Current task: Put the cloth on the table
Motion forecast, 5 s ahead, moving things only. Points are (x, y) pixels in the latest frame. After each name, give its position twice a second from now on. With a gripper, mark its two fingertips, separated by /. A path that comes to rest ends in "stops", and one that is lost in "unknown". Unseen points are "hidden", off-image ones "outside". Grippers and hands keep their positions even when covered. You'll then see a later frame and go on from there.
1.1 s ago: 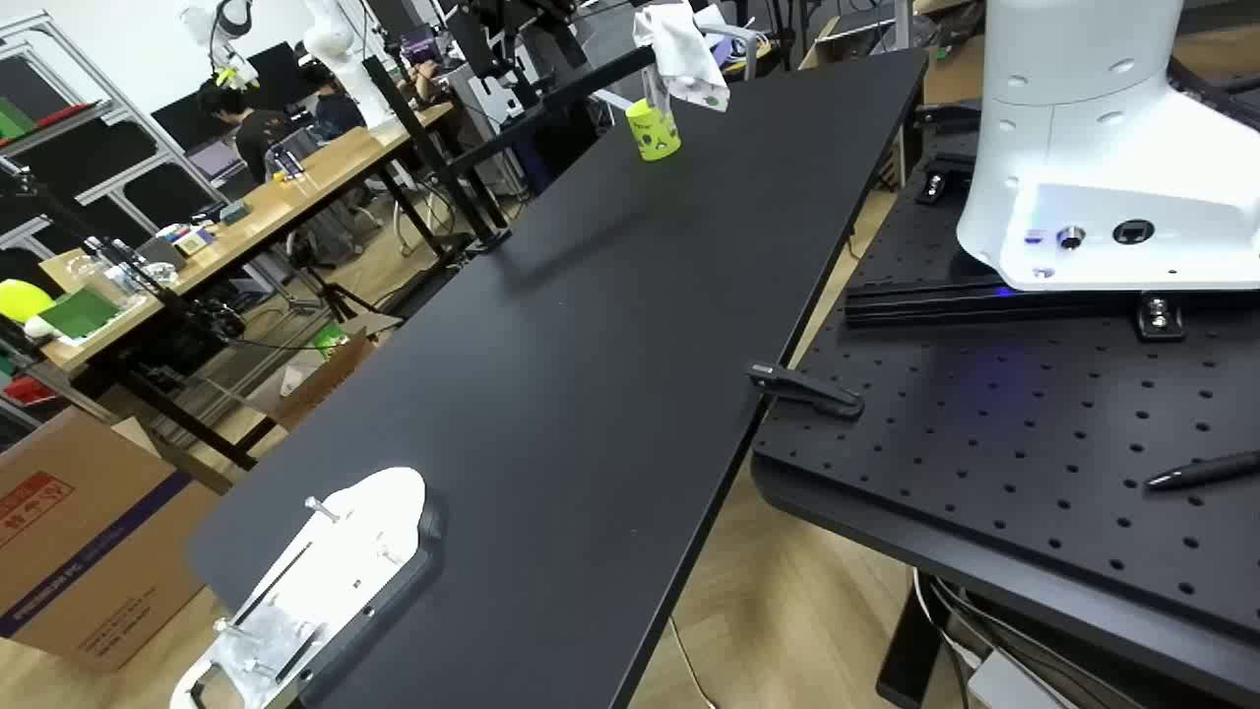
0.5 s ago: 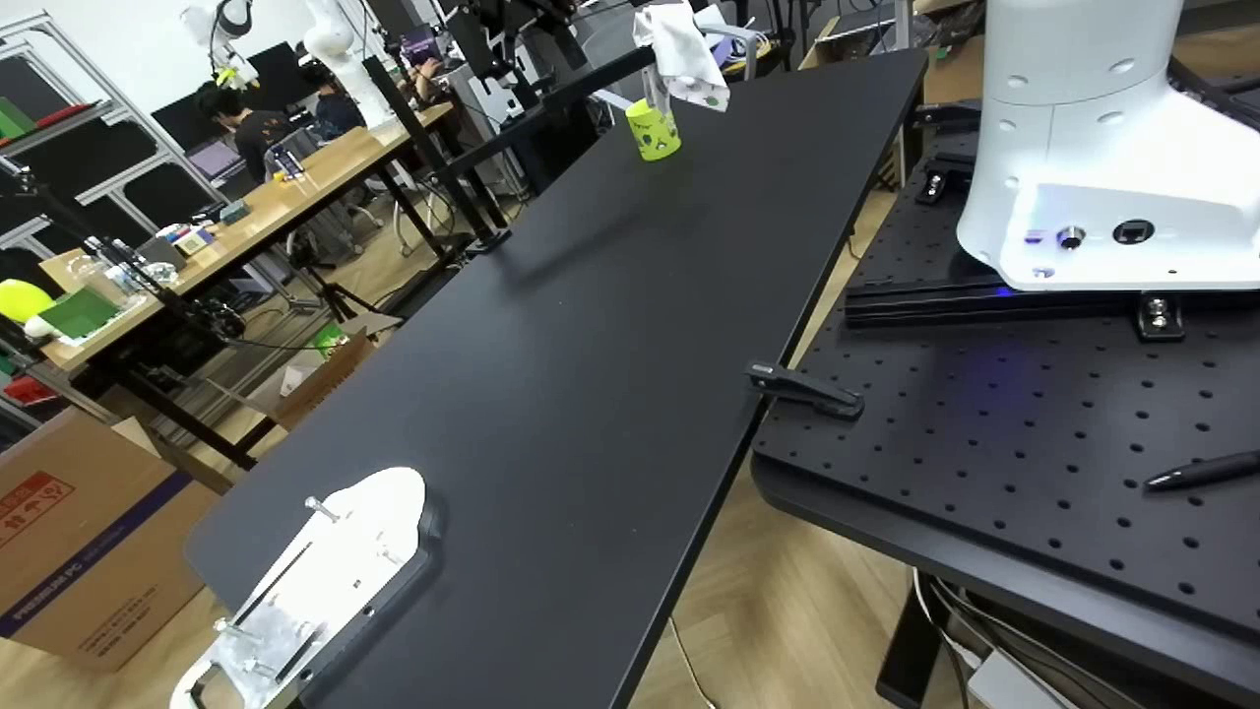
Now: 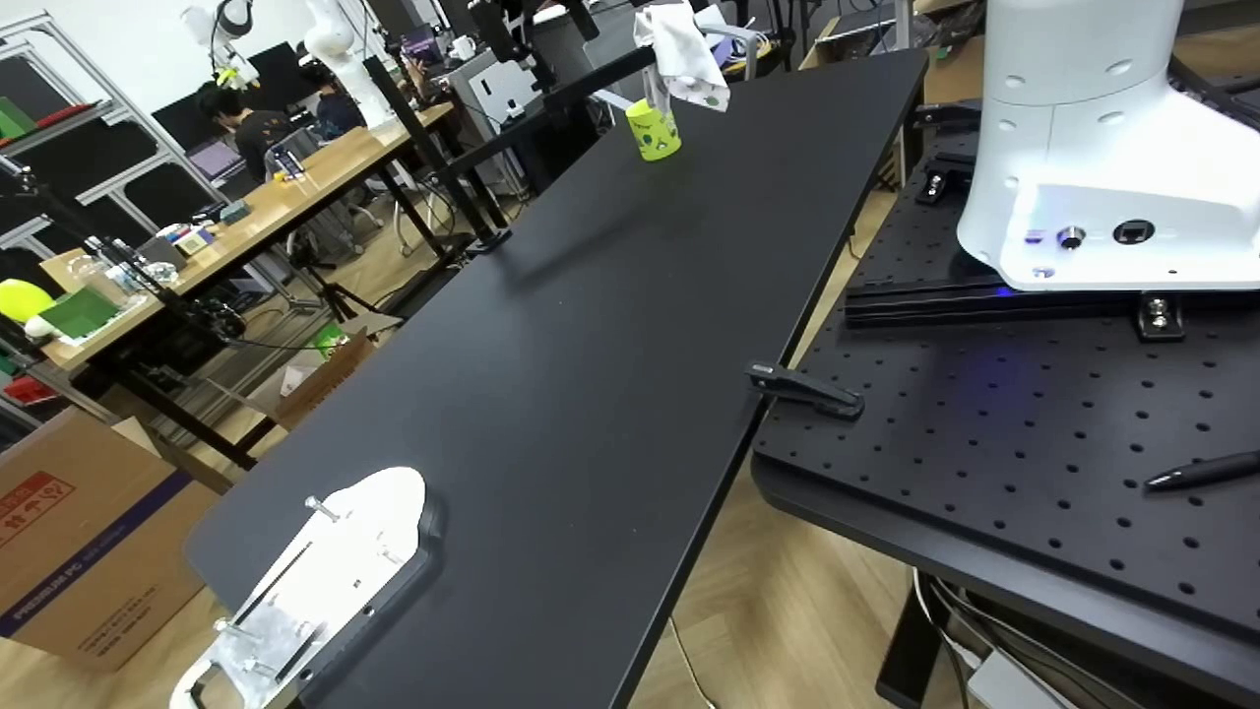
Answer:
black robot gripper: (545, 85)/(593, 35) (593, 18)/(638, 2) outside outside outside outside outside outside outside (648, 28)/(656, 18) (648, 28)/(653, 19)

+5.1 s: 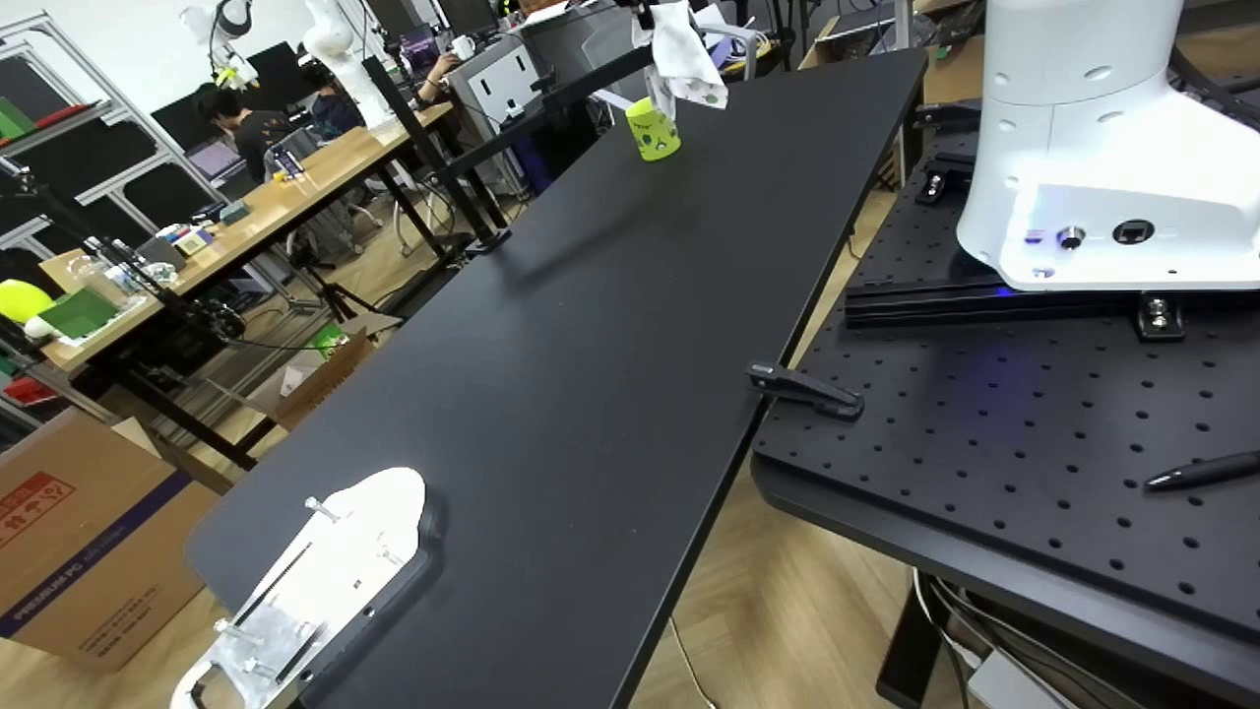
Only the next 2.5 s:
white cloth: (681, 55) (635, 72) (615, 121) (598, 173) (594, 225) (591, 266)
black robot gripper: (648, 28)/(652, 20) (607, 37)/(613, 31) (585, 93)/(591, 87) (564, 150)/(570, 144) (552, 187)/(557, 173) (541, 217)/(547, 197)

